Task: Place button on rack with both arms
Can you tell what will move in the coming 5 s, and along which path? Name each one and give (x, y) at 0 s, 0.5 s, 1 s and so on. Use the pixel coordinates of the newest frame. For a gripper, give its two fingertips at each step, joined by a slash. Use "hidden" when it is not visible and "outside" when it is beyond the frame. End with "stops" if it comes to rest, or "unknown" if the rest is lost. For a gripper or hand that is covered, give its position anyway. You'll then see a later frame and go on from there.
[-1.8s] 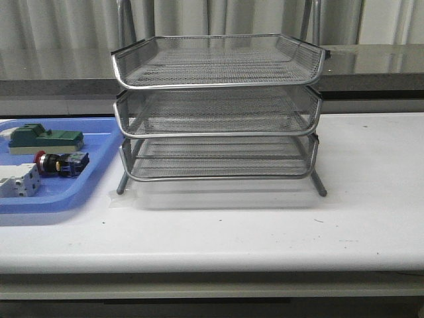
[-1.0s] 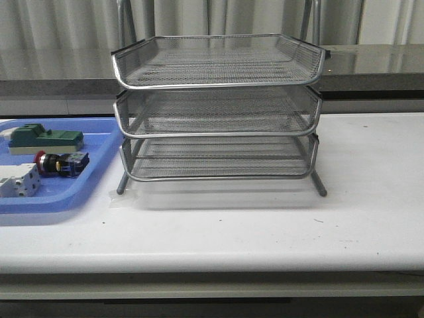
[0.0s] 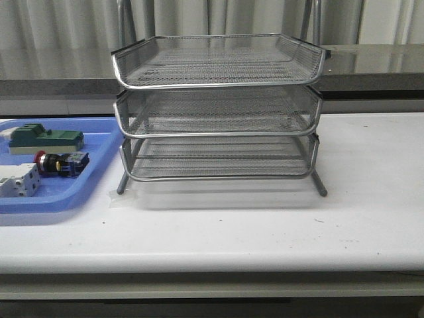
robot's right gripper: outside outside outside (380, 104)/(407, 125) (339, 110)/(362, 129) (323, 110)/(345, 128) (315, 105)/(337, 123) (306, 101)/(326, 120) (300, 125)/(319, 143) (292, 124)/(309, 142) (277, 129)/(293, 145)

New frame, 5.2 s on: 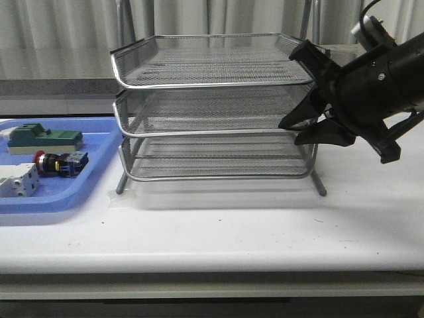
silver mesh sliding tray: (217, 111) (216, 112) (215, 121) (215, 131) (214, 140) (216, 142) (218, 144) stops
robot's right gripper: (279, 128)/(291, 141) (279, 133)/(291, 146) (285, 173)/(297, 187) (301, 206)/(315, 222) (301, 198)/(334, 230) (326, 178)/(366, 204) (366, 210)/(412, 229) outside outside outside outside

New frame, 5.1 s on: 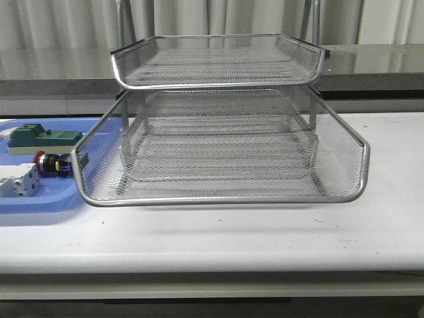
robot's left gripper: outside outside outside outside outside outside outside outside/(13, 66) (39, 94)/(50, 114) (60, 142)/(63, 163) (65, 154)/(67, 176)

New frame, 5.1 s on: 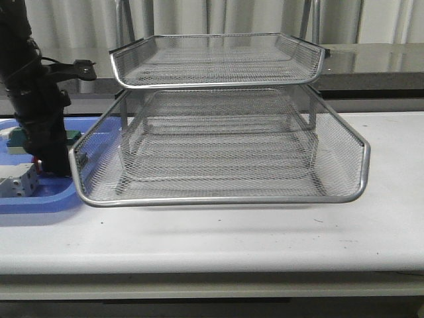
red-capped push button: (62, 164) (62, 164) (62, 164) (61, 162) (62, 126) (47, 64) (21, 0) (114, 24) (164, 62) (186, 108) (199, 136)
robot's left gripper: (67, 156)/(69, 179) (69, 153)/(71, 176) (72, 163)/(74, 186) (72, 168)/(73, 180) (72, 142)/(73, 151) (62, 61)/(67, 68) outside/(42, 5) (131, 24)/(131, 33) (208, 116)/(210, 129) (211, 130)/(217, 148) (214, 119)/(223, 138)

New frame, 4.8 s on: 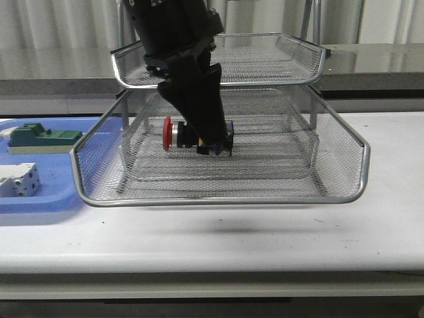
robot's left gripper: (216, 131)/(223, 151) (187, 41)/(198, 54) outside outside outside outside outside stops

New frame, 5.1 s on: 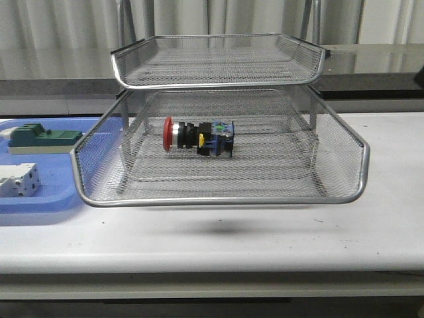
red-capped push button: (199, 136) (199, 136) (200, 129) (202, 115) (203, 104) stops
silver mesh sliding tray: (221, 146) (221, 146) (220, 138) (219, 125) (219, 113) stops
robot's right gripper: outside (323, 266)/(323, 266) (260, 258)/(260, 258) (237, 198)/(237, 198) (248, 162)/(248, 162) (263, 118)/(263, 118) (400, 51)/(400, 51) outside outside outside outside

